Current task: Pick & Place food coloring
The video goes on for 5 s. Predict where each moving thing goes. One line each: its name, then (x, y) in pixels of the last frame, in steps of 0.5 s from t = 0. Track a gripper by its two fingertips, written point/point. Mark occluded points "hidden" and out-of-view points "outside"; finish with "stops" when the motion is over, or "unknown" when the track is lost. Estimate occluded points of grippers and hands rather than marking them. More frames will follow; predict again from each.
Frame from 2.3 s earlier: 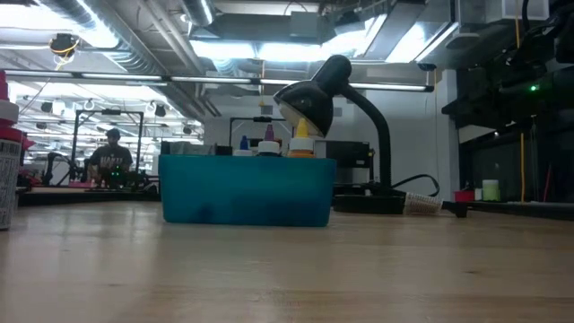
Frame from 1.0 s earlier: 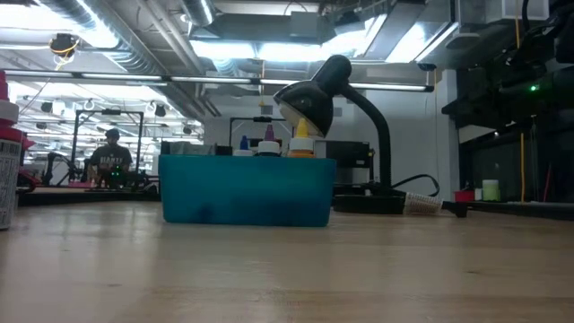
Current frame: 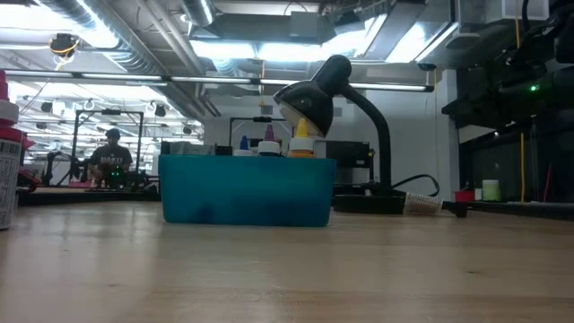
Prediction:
small dark food coloring vial: hidden hidden hidden hidden hidden hidden (219, 139) (220, 174) hidden hidden hidden
robot's left gripper: outside outside outside outside (10, 9)/outside (183, 72)/(184, 69) (215, 120)/(216, 121) (223, 169)/(223, 170) (226, 183)/(226, 184) (226, 183)/(226, 184) (231, 168)/(232, 169)

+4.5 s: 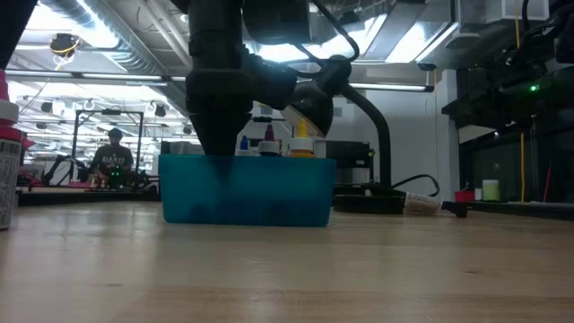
small dark food coloring vial: hidden hidden hidden hidden hidden hidden hidden hidden (173, 131) (229, 146) (239, 163)
robot's left gripper: (226, 183)/(226, 184) (231, 168)/(232, 169) (193, 125)/(188, 120) (66, 81)/(26, 62) outside outside outside outside (173, 121)/(168, 120) (229, 131)/(227, 132) (247, 158)/(245, 160)

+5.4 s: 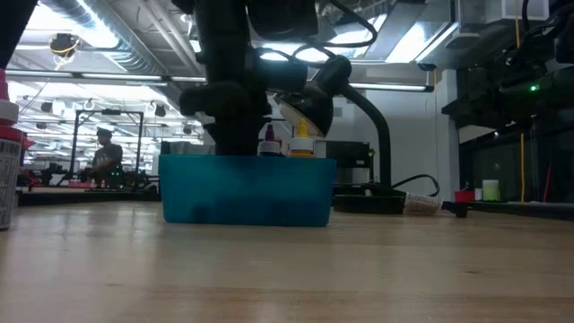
robot's left gripper: (251, 178)/(249, 180) (251, 178)/(247, 181) (250, 177)/(246, 180) (221, 126)/(213, 130) (131, 62)/(93, 46) outside outside outside outside outside (38, 64)/(21, 54)

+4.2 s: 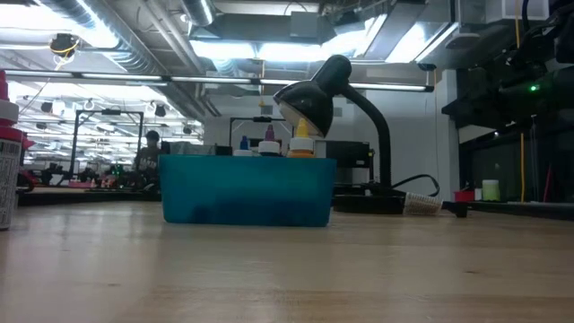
robot's left gripper: outside outside (152, 60)/(147, 55) (246, 96)/(248, 95) (209, 138)/(209, 139) (206, 178)/(206, 179) (203, 182)/(203, 185) (208, 178)/(208, 182) (202, 127)/(204, 129) (108, 73)/(113, 63) (67, 72)/(66, 65)

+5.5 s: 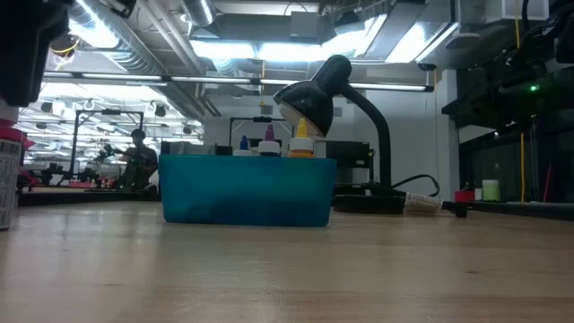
pink food coloring bottle: (2, 157) (2, 157) (6, 156) (74, 92) (148, 90) (207, 109) (217, 132) (227, 155) (236, 173) stops
robot's left gripper: (35, 104)/(24, 109) (10, 125)/outside (2, 125)/outside (74, 73)/(70, 66) (160, 36)/(156, 24) (213, 97)/(211, 94) (233, 137)/(231, 137) (233, 146)/(231, 145) (234, 136)/(232, 133) (219, 83)/(227, 75) (232, 92)/(254, 81)

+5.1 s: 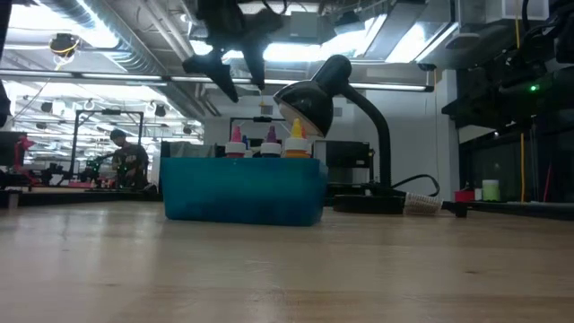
blue food coloring bottle: (244, 177) (244, 177) (244, 177) (244, 177) (243, 177) (243, 170) (238, 132) (209, 81) (178, 68) (184, 100) (202, 124)
robot's left gripper: (237, 99)/(260, 87) (242, 128)/(266, 121) (240, 152)/(264, 149) (235, 157)/(258, 155) (231, 160)/(252, 158) (237, 156)/(249, 155) (237, 120)/(248, 119) (204, 68)/(214, 66) (179, 40)/(185, 35) (184, 77)/(188, 75) (202, 102)/(204, 100)

